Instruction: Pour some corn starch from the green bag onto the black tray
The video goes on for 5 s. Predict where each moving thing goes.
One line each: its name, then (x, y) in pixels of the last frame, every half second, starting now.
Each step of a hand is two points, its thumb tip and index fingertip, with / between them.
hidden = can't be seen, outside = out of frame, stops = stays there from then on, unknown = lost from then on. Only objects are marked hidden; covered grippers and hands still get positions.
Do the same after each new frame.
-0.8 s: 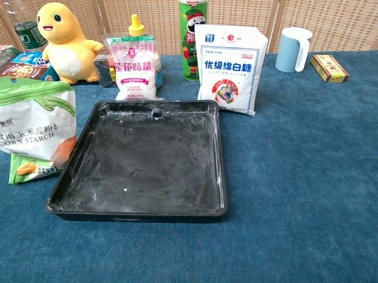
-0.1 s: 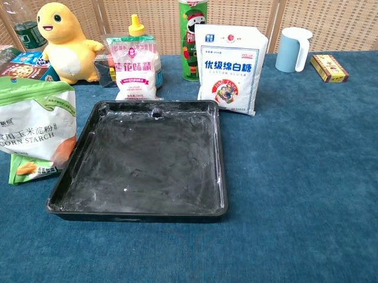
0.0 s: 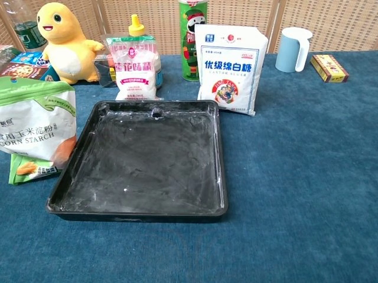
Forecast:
green and white corn starch bag: (36, 129) (35, 130) (31, 127) (12, 108) (22, 110) (34, 121) (56, 121) (70, 116) (79, 87) (36, 74) (27, 81)
five-fingered robot hand: outside outside (49, 167)/(40, 144) (37, 139)/(27, 120) (25, 145)/(28, 121) (41, 115)/(51, 103) (62, 96)/(77, 90) (76, 92)/(92, 87) (71, 61)/(87, 52) (43, 93)/(46, 75) (46, 115)/(39, 96)

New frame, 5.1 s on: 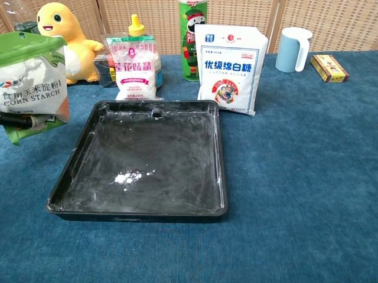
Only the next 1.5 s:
green and white corn starch bag: (30, 85) (41, 106) (39, 126) (44, 156)
five-fingered robot hand: (50, 119)/(43, 100) (50, 134)/(47, 115) (15, 149)/(10, 125) outside

